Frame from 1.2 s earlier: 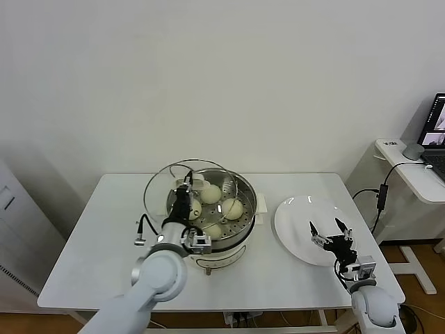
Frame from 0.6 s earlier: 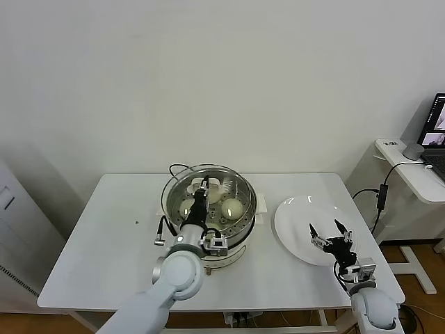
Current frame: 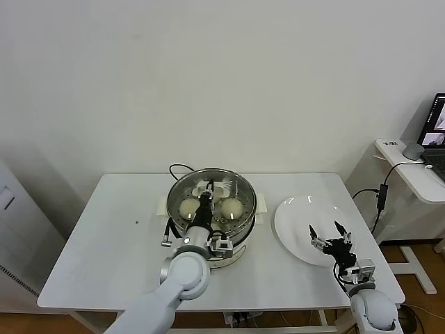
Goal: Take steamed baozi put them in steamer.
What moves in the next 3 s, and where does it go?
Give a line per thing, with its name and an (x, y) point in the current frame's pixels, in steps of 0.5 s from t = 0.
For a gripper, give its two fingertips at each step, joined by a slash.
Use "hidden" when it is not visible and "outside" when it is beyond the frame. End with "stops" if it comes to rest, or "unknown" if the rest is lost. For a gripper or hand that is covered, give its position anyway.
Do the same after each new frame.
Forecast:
robot's left gripper: (210, 179)/(210, 181) (211, 182)/(211, 184) (204, 180)/(207, 191) (184, 176)/(205, 200) (122, 182)/(150, 189) (111, 209)/(137, 211) (110, 218)/(135, 220)
robot's right gripper: (338, 223)/(313, 225) (338, 224)/(314, 226) (338, 223)/(314, 225) (335, 219)/(311, 221) (343, 216)/(318, 217) (345, 218)/(320, 217) (344, 220)/(319, 220)

